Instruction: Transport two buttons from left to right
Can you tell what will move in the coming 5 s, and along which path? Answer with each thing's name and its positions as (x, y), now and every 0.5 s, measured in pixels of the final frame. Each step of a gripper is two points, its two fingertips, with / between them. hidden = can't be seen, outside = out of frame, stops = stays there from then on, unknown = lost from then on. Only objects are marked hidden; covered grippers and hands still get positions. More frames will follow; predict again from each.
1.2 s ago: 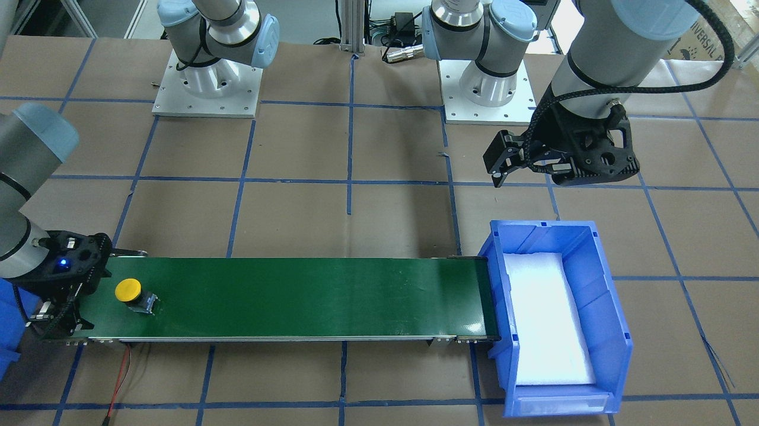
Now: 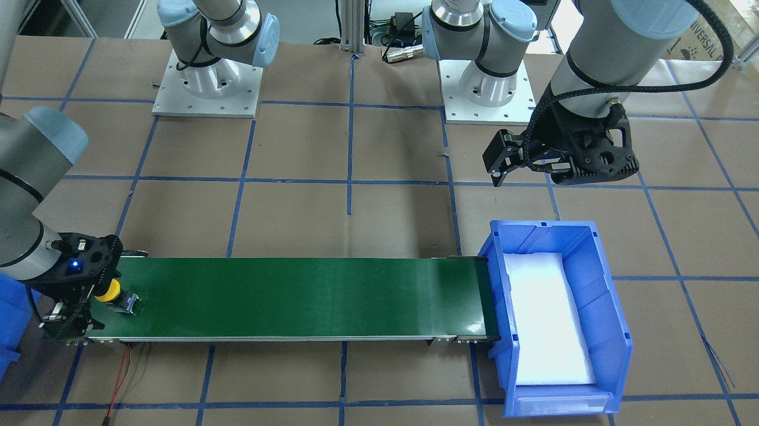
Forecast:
yellow push button: (117, 296) (111, 297) (98, 301) (85, 305) hidden hidden hidden hidden hidden hidden hidden
robot's right gripper: (116, 278)/(99, 326) (117, 280)/(101, 326) (107, 291)/(97, 319) (77, 306)/(68, 325) outside outside outside outside outside outside (65, 233)/outside

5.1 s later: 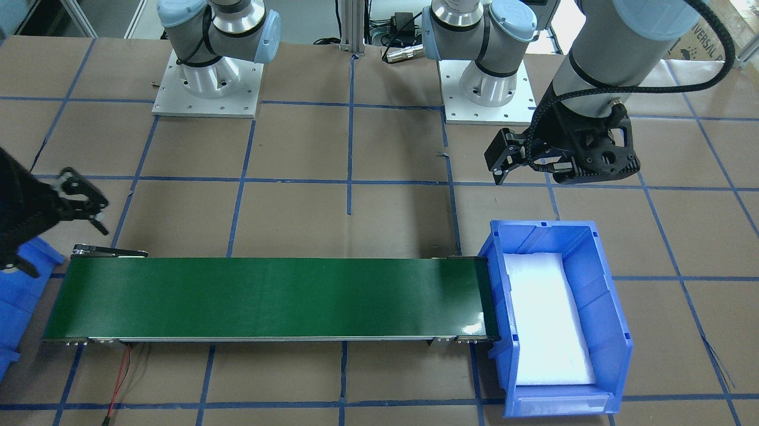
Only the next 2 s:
robot's right gripper: (90, 232)/(24, 272) (196, 231)/(131, 246) (206, 225)/(145, 223) stops

